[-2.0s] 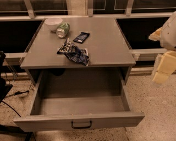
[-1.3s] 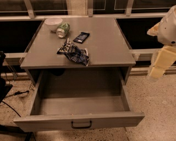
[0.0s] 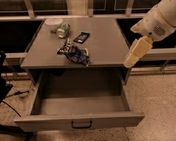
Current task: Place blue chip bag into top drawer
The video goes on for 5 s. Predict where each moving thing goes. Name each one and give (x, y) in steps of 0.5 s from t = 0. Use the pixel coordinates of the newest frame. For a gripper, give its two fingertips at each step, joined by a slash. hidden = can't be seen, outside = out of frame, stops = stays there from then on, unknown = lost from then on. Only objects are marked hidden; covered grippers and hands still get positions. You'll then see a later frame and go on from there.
robot gripper with yellow fingers: (127, 65)/(131, 29) (121, 63)/(128, 32) (120, 64)/(127, 32) (112, 65)/(120, 34) (104, 66)/(111, 35) (98, 67)/(103, 37) (95, 71)/(98, 39) (91, 71)/(97, 39) (87, 70)/(98, 38) (86, 70)/(97, 38) (85, 69)/(95, 37)

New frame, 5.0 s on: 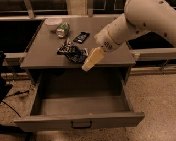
robot gripper with yellow fingers: (85, 69)/(95, 37) (82, 67)/(92, 37) (80, 65)/(90, 38) (77, 65)/(87, 39) (73, 65)/(84, 39) (70, 65)/(80, 41) (68, 65)/(77, 44) (68, 60)/(72, 49) (69, 58)/(71, 54) stops

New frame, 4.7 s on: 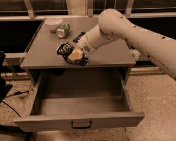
blue chip bag: (72, 55) (74, 56) (75, 58) (75, 61) (75, 64) (74, 73) (75, 80) (76, 86) (78, 88) (79, 90) (81, 91)
robot gripper with yellow fingers: (69, 58)/(71, 54) (70, 58)/(72, 54) (70, 60)/(72, 56) (70, 63)/(72, 59) (70, 66)/(72, 61) (69, 75)/(72, 70) (71, 82)/(73, 78) (72, 88)/(74, 83) (74, 90)/(76, 85) (76, 93)/(78, 87) (78, 94)/(80, 88)

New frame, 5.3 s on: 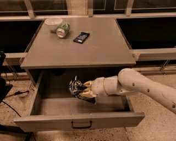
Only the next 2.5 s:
blue chip bag: (82, 91) (83, 93) (85, 96) (85, 98) stops
robot gripper with yellow fingers: (79, 94)/(81, 89) (81, 96)/(82, 91) (82, 99)/(83, 93) (83, 102)/(85, 93) (83, 107)/(86, 89) (84, 111)/(87, 84)

